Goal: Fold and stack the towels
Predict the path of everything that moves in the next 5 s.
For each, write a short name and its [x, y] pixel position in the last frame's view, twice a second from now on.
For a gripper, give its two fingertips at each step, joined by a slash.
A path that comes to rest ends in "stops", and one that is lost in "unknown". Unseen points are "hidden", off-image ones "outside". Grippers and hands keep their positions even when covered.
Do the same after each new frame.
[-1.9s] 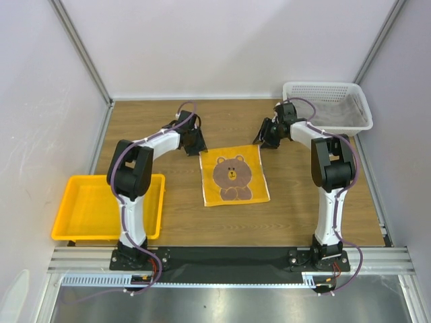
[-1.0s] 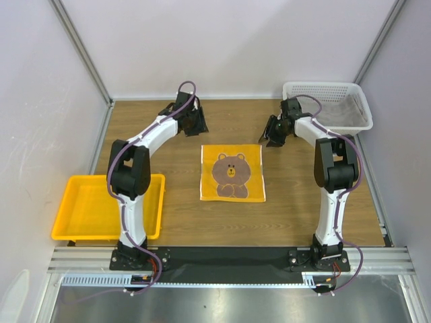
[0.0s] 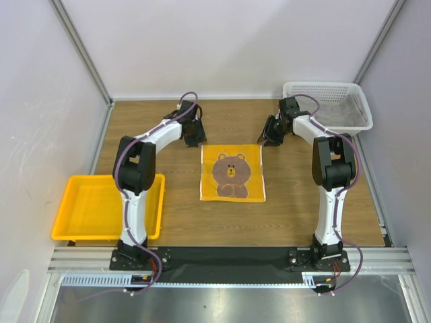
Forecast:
yellow bear towel: [232, 173] [232, 173] [232, 172] [232, 175] [233, 181] [236, 188] [238, 193] [241, 196] stops
robot's left gripper: [198, 146]/[206, 143] [200, 148]/[206, 146] [203, 147]/[203, 147] [200, 146]/[200, 146] [199, 162]/[199, 162] [203, 176]/[203, 176] [205, 191]/[205, 191] [205, 202]/[205, 202] [195, 188]/[209, 188] [214, 190]/[221, 189] [215, 193]/[221, 193]
robot's right gripper: [258, 142]/[264, 145] [257, 144]/[262, 147] [259, 146]/[259, 146] [262, 145]/[262, 145] [266, 167]/[266, 167] [271, 169]/[271, 169] [276, 188]/[276, 188] [277, 201]/[277, 201] [270, 187]/[279, 191] [261, 189]/[267, 192] [262, 185]/[268, 188]

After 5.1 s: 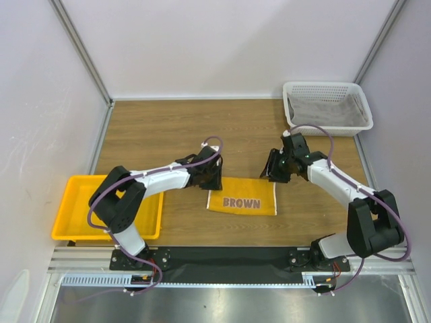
yellow bear towel: [242, 196] [242, 196] [242, 196] [243, 192] [242, 170] [252, 132] [267, 113] [287, 105] [308, 100] [316, 105] [321, 107]
robot's left gripper: [215, 188]/[221, 188] [204, 173]/[220, 175] [200, 191]/[213, 192] [206, 188]/[215, 189] [192, 180]/[203, 178] [189, 169]/[204, 166] [183, 162]/[202, 158] [179, 158]/[198, 154] [177, 147]/[197, 143] [175, 142]/[195, 137] [177, 144]/[196, 139]
robot's right gripper: [261, 177]/[269, 180] [263, 181]/[281, 188] [264, 191]/[280, 197] [265, 191]/[272, 194] [263, 169]/[263, 169] [268, 117]/[268, 117] [285, 101]/[285, 101] [307, 93]/[307, 93] [335, 90]/[335, 90] [333, 105]/[333, 105] [345, 105]/[345, 105]

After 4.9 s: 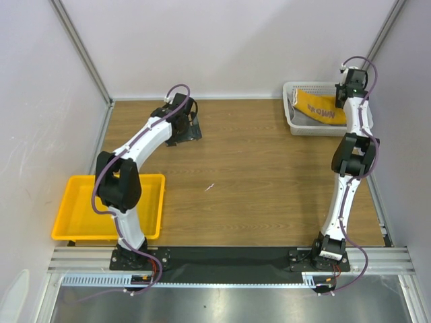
robot's left gripper: [176, 144]/[196, 139] [178, 142]/[197, 137] [177, 140]/[196, 135] [171, 144]/[192, 138] [170, 143]/[190, 137] [167, 144]/[188, 138] [165, 145]/[186, 139] [165, 145]/[186, 139] [142, 124]/[165, 115] [125, 142]/[149, 135] [134, 174]/[156, 167]
robot's right gripper: [343, 105]/[343, 105] [338, 100]/[353, 100] [325, 81]/[346, 83] [302, 94]/[315, 96] [295, 103]/[306, 106] [302, 110]/[302, 110] [305, 114]/[305, 114] [297, 113]/[311, 114] [322, 82]/[348, 88] [315, 137]/[339, 145] [304, 174]/[322, 185]

